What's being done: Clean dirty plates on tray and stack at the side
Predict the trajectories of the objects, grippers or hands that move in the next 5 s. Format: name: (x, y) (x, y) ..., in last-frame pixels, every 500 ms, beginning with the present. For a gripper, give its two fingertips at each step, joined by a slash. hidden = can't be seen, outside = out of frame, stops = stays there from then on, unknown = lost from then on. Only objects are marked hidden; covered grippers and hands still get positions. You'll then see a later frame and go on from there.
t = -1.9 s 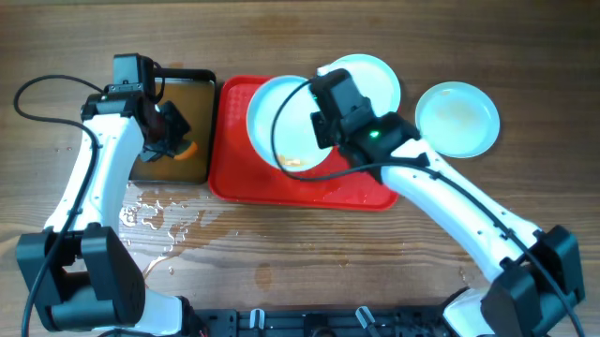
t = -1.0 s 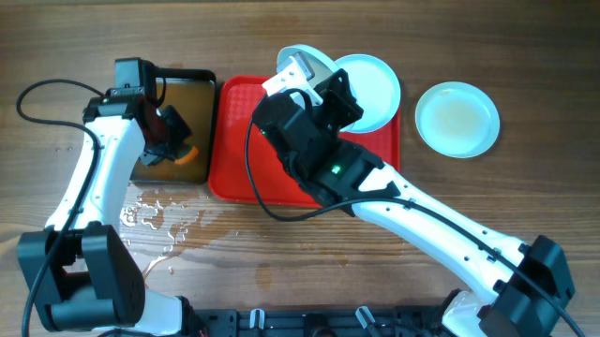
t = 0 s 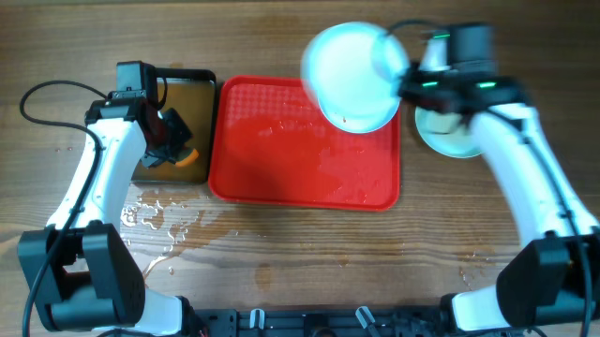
light blue plate: (354, 71) (450, 77) (460, 111) (457, 120) stops
light blue plate: (359, 94) (359, 94) (359, 94) (359, 94) (359, 94) (313, 119) (272, 155) (272, 155) (272, 155) (271, 155) (269, 151)
robot's right gripper: (408, 84)/(409, 85) (504, 106)/(504, 107) (476, 100)/(491, 116) (401, 101)/(422, 112) (370, 123)/(389, 133) (347, 137)/(350, 138) (308, 163)/(315, 165) (288, 126)/(314, 110) (290, 114)/(316, 97) (288, 125)/(309, 107) (298, 131)/(305, 126)

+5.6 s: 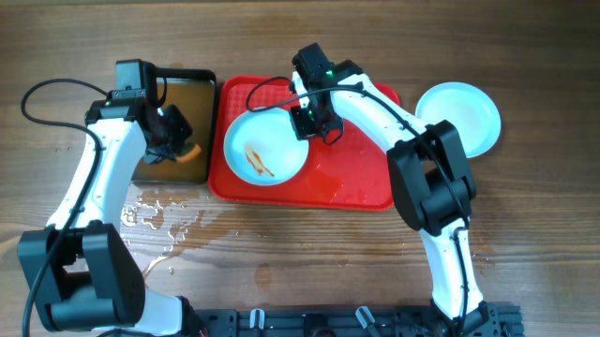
orange sponge: (187, 152) (224, 135) (258, 138) (268, 152) (251, 157) (248, 157) (263, 155) (240, 154) (249, 151) (266, 157) (266, 157)
robot's left gripper: (181, 140)/(181, 140) (215, 128)/(215, 128) (262, 127)/(262, 127) (274, 144)/(274, 143) (240, 154)/(240, 154) (254, 131)/(254, 131) (256, 147)/(256, 146) (222, 148)/(222, 148) (255, 129)/(256, 129) (259, 148)/(265, 146) (257, 136)/(266, 134)
robot's right gripper: (303, 135)/(304, 135) (306, 147)/(306, 147) (299, 153)/(299, 153) stops

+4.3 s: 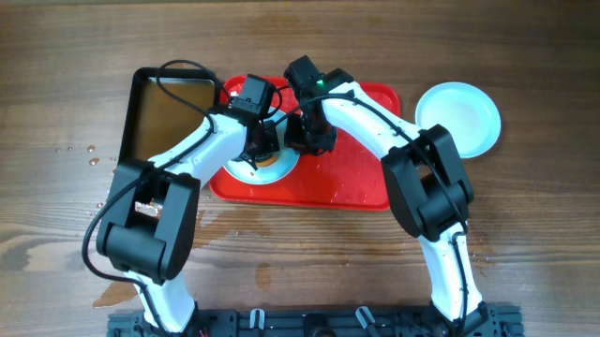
orange sponge: (266, 157) (266, 157) (266, 157) (261, 158) (252, 158) (235, 147) (251, 153) (259, 156) (272, 154) (275, 156) (270, 157)
robot's left gripper: (262, 147)/(262, 147) (257, 143)/(267, 141) (259, 143)/(267, 141) (261, 144)/(261, 144) (241, 148)/(242, 148) (213, 146)/(213, 146) (253, 135)/(253, 135) (243, 153)/(244, 153) (276, 138)/(276, 138) (262, 143)/(262, 143) (255, 142)/(255, 142)

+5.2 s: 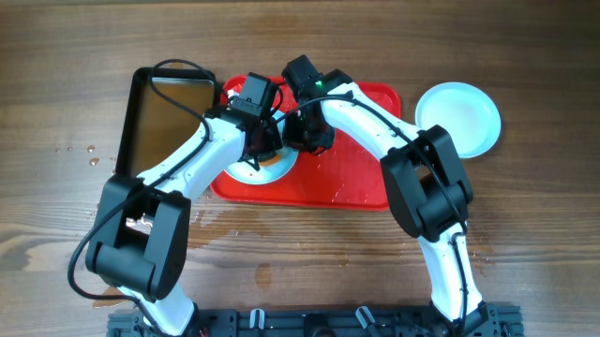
light blue plate: (258, 145) (258, 145) (258, 145) (258, 145) (258, 145) (258, 145) (258, 145) (258, 145) (261, 142) (284, 124) (297, 121)
orange sponge: (268, 157) (265, 161) (248, 154) (222, 153) (192, 160) (186, 167) stops
robot's left gripper: (263, 143)/(263, 143) (264, 150)/(264, 150) (221, 146)/(221, 146) (188, 123)/(188, 123) (182, 149)/(182, 149) (171, 153)/(173, 152) (160, 162)/(184, 147) (154, 166)/(192, 142) stops
robot's right gripper: (297, 149)/(298, 149) (297, 149)/(298, 149) (297, 149)/(298, 149) (297, 149)/(298, 149) (300, 145)/(301, 145) (302, 102)/(319, 100) (286, 134)/(312, 130) (287, 136)/(297, 135) (294, 136)/(295, 136) (324, 114)/(324, 114) (339, 108)/(339, 108)

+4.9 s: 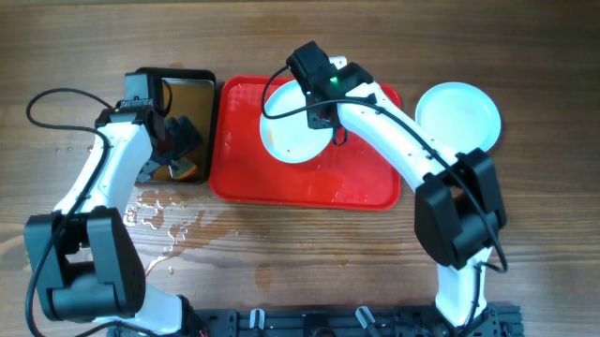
light blue plate: (297, 122) (292, 119) (287, 116) (287, 123) (296, 133) (289, 144) (279, 150) (279, 154) (277, 159) stops
robot's left gripper: (154, 166)/(192, 142) (154, 166)/(192, 142) (154, 166)/(192, 142) (154, 166)/(192, 142) (154, 166)/(192, 142) (154, 166)/(192, 142) (215, 168)/(247, 144) (225, 171)/(262, 152) (234, 173)/(272, 155) stops
robot's right gripper: (337, 112)/(337, 112) (346, 92)/(347, 92) (332, 83)/(332, 83) (324, 99)/(325, 99) (334, 137)/(334, 137) (332, 147)/(332, 147) (319, 150)/(319, 150) (320, 154)/(321, 154) (316, 163)/(320, 164) (297, 153)/(337, 152) (311, 115)/(346, 111)

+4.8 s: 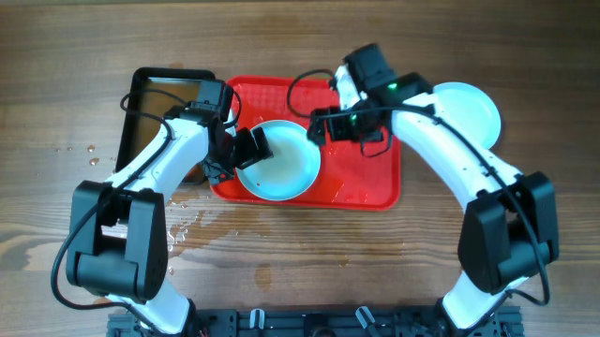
light blue plate: (278, 160) (278, 160) (278, 160) (278, 159) (277, 157) (273, 119) (273, 126) (270, 142) (267, 149) stops
robot's left gripper: (235, 173)/(272, 155) (238, 172)/(268, 157) (237, 172)/(269, 156) (237, 173)/(270, 156) (240, 161)/(268, 149) (233, 167)/(258, 157) (223, 162)/(248, 152) (202, 153)/(228, 140) (166, 163)/(189, 141) (170, 158)/(190, 141) (181, 158)/(182, 158)
robot's right gripper: (310, 134)/(349, 132) (317, 132)/(335, 132) (306, 151)/(326, 151) (309, 161)/(331, 163) (316, 156)/(317, 156) (314, 118)/(314, 118) (314, 99)/(314, 99) (309, 137)/(310, 137) (308, 142)/(309, 142) stops

